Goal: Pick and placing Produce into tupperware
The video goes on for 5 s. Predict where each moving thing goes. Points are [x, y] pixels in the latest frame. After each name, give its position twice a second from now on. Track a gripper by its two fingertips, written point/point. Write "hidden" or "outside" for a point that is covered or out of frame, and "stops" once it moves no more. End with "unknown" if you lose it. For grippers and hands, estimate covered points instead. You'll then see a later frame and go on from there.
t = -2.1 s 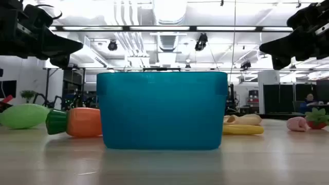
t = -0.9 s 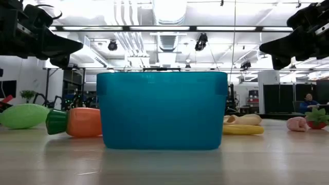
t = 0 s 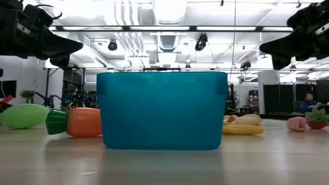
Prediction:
robot's left gripper: [81, 54]/[81, 54] [81, 54]/[81, 54] [81, 54]/[81, 54] [81, 54]/[81, 54] [81, 52]/[81, 52] [82, 48]/[82, 48] [86, 28]/[85, 26] [99, 14]/[94, 4] [110, 12]/[107, 2] [115, 14]/[112, 4] [117, 18]/[114, 9]
robot's right gripper: [260, 49]/[259, 49] [260, 49]/[259, 49] [260, 49]/[259, 49] [260, 49]/[259, 49] [259, 48]/[259, 48] [259, 47]/[259, 48] outside outside outside/[243, 4] [251, 15]/[244, 29] [270, 49]/[265, 60]

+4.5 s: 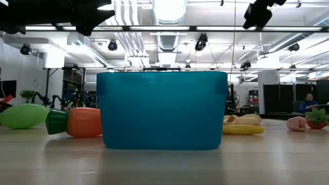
robot's left gripper: [115, 14]/[112, 4] [117, 18]/[114, 9] [117, 19]/[115, 11] [118, 21]/[115, 13] [118, 22]/[115, 13] [118, 23]/[115, 15] stops
robot's right gripper: [251, 15]/[244, 29] [270, 49]/[265, 60] [286, 77]/[287, 89] [284, 95]/[293, 101] [280, 115]/[293, 116] [293, 124]/[305, 121] [290, 126]/[302, 122] [289, 126]/[301, 122] [292, 126]/[301, 123] [304, 129]/[310, 127] [300, 130]/[305, 128]

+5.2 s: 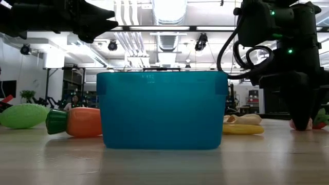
pink plush toy: [301, 123] [282, 109] [263, 95] [248, 74] [239, 43] hidden hidden hidden hidden hidden hidden
robot's right gripper: [300, 131]/[305, 129] [301, 131]/[303, 130] [282, 116]/[283, 116] [233, 72]/[234, 74] [231, 27]/[229, 31] [209, 31]/[207, 34] [179, 58]/[179, 61] [181, 76]/[181, 78] [180, 98]/[180, 100] [181, 103]/[180, 104] [177, 103]/[176, 104]

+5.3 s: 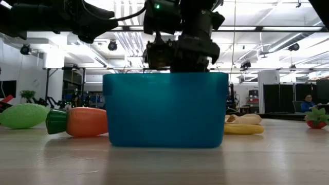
robot's right gripper: [179, 115]/[179, 116] [179, 115]/[178, 115] [179, 113]/[178, 115] [157, 83]/[156, 87] [174, 27]/[174, 32] [212, 26]/[210, 32] [231, 45]/[228, 51] [239, 82]/[235, 86] [237, 120]/[231, 120] [239, 134]/[232, 131] [241, 135]/[236, 132]

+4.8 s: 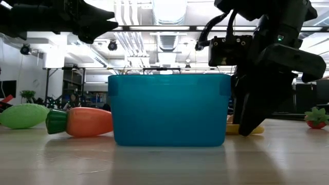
yellow toy banana: [242, 129] [242, 129] [244, 127] [250, 119] [249, 106] [235, 86] [208, 71] [184, 66] hidden hidden hidden
robot's right gripper: [239, 134]/[234, 131] [242, 135]/[240, 134] [246, 136]/[245, 136] [258, 128]/[257, 127] [250, 110]/[249, 110] [239, 86]/[239, 86] [207, 74]/[206, 74] [175, 74]/[175, 74] [177, 98]/[177, 97] [177, 104]/[177, 104] [177, 104]/[177, 104]

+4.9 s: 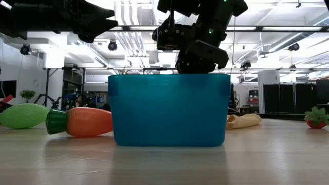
robot's right gripper: [177, 104]/[177, 104] [178, 104]/[177, 104] [158, 74]/[158, 74] [199, 40]/[197, 42] [273, 49]/[271, 52] [311, 91]/[308, 93] [298, 92]/[300, 94] [311, 86]/[309, 89] [319, 96]/[311, 97] [276, 45]/[274, 47] [283, 27]/[280, 30]

